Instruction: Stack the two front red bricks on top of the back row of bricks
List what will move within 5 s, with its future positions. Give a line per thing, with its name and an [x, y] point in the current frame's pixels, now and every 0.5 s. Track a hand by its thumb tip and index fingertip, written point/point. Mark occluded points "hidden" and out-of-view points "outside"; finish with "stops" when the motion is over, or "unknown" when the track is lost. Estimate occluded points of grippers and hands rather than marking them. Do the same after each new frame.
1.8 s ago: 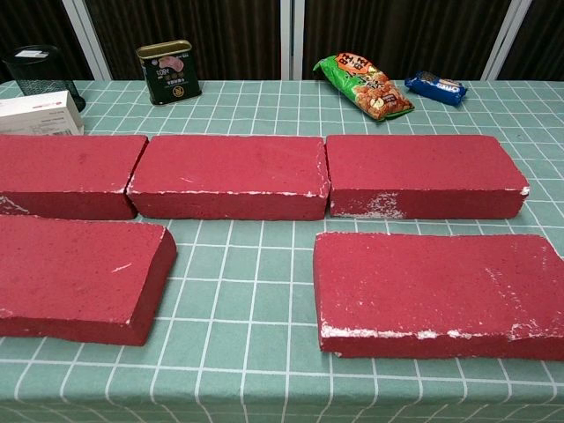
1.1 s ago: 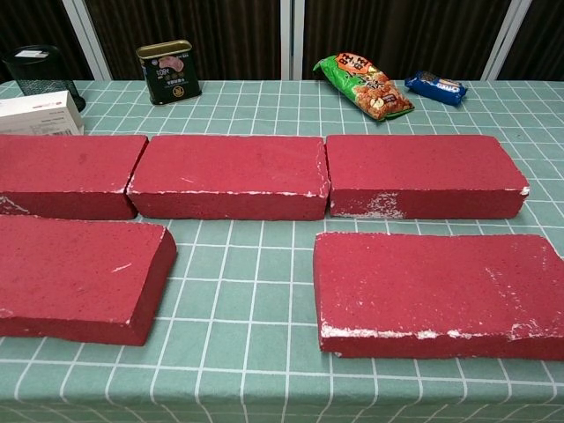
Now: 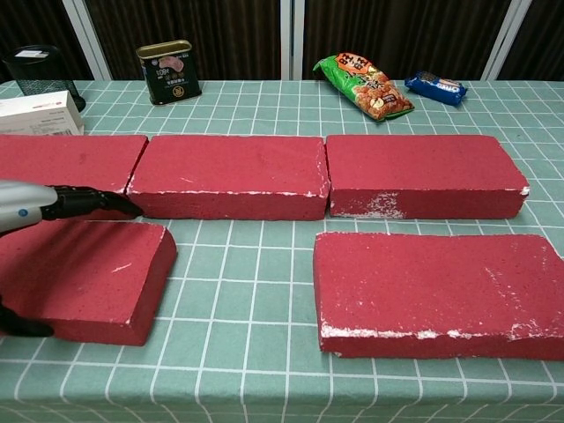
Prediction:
red brick: [63, 278] [62, 277] [62, 261] [72, 202] [92, 147] [106, 143] [111, 148] stops
left robot hand: [52, 331]/[142, 212] [45, 329]/[133, 211] [41, 312]/[130, 193] [61, 247]/[140, 138] [106, 176]/[164, 94] [130, 169]/[183, 95] [137, 174]/[189, 101] [143, 175]/[194, 103] [145, 173]/[194, 102] [143, 174]/[193, 102] [140, 173]/[192, 97]

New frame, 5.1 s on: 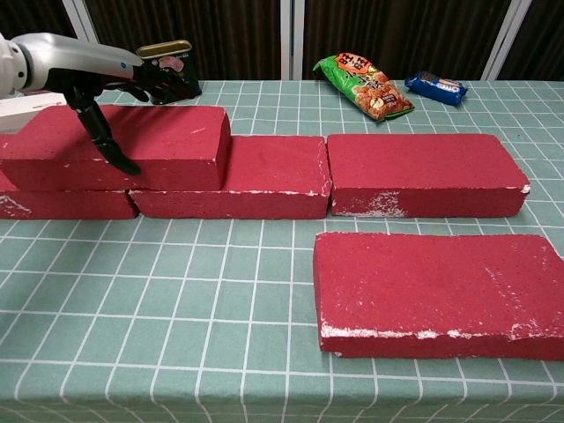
red brick with chipped white edge: [449, 295] [449, 295] [449, 295] [449, 295] [447, 293] [445, 287] [441, 196] [402, 122] [359, 126] [342, 138] [334, 143]
left robot hand: [140, 172]/[191, 95] [64, 145]/[120, 50] outside outside outside outside outside outside outside outside outside
right robot hand: outside outside outside [561, 370]/[464, 222] [511, 353]/[426, 222] [491, 346]/[414, 216] [485, 255]/[412, 131] [439, 166]/[374, 69] [394, 161]/[337, 80] [375, 171]/[321, 95] [368, 175]/[315, 100]

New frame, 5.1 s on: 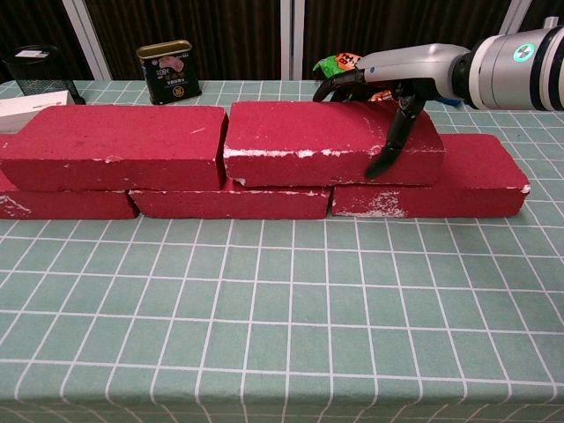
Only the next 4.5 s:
red brick with chipped white edge: [332, 144] [326, 146] [323, 147] [322, 148] stops
right robot hand: [367, 175]/[314, 100] [360, 177]/[308, 103] [357, 180]/[305, 104] [356, 180]/[304, 99] [367, 169]/[314, 83] [423, 142]/[366, 41] [486, 145]/[440, 49] [438, 152]/[399, 66] [426, 155]/[385, 69] outside

